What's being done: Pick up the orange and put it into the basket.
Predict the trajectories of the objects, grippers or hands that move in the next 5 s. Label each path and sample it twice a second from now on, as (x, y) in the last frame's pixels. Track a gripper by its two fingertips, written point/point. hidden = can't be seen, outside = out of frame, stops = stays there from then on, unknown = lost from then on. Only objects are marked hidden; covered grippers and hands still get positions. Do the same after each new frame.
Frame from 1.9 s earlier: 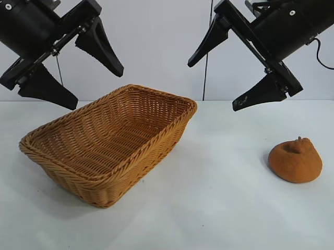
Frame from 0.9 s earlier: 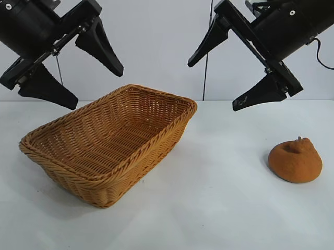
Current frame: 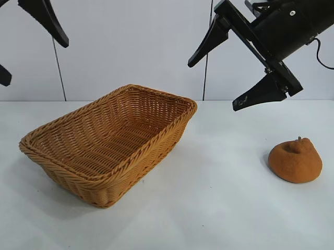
woven wicker basket: (108, 144) (108, 144) (108, 144) (108, 144) (122, 144) (125, 126) (126, 124) (132, 137) (137, 147) stops
left gripper: (66, 47)/(8, 85) (61, 105)/(2, 144) (69, 137)/(15, 175) (85, 155)/(39, 194) (76, 163)/(57, 185) (61, 140)/(53, 148) (61, 131)/(50, 134) (67, 141)/(54, 140) (68, 141)/(53, 139) (49, 112)/(32, 112) (29, 83)/(12, 85)

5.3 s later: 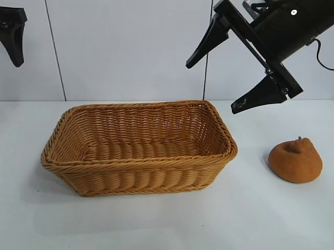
plush orange: (295, 161) (295, 161) (295, 161) (295, 161) (295, 161) (295, 161) (296, 161) (301, 152) (298, 121) (246, 101) (194, 80)
right gripper: (187, 67)/(232, 111) (187, 67)/(232, 111) (187, 68)/(232, 112) (196, 69)/(241, 110) (240, 74)/(287, 100) (284, 78)/(332, 90) (273, 126)/(329, 137) (280, 152)/(320, 155) (290, 124)/(307, 119) (238, 103)/(257, 98) (186, 82)/(208, 77)

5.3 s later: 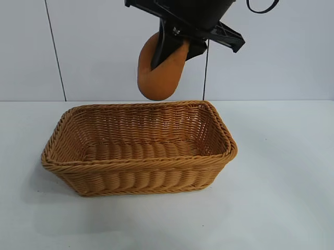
plush orange: (161, 67) (154, 118) (147, 151) (144, 149) stops
right gripper: (152, 69)/(176, 64) (146, 122)/(168, 116) (128, 139)/(175, 144) (141, 96)/(196, 95) (173, 66)/(227, 66) (264, 57)/(317, 59) (267, 56)/(319, 60) outside outside outside outside

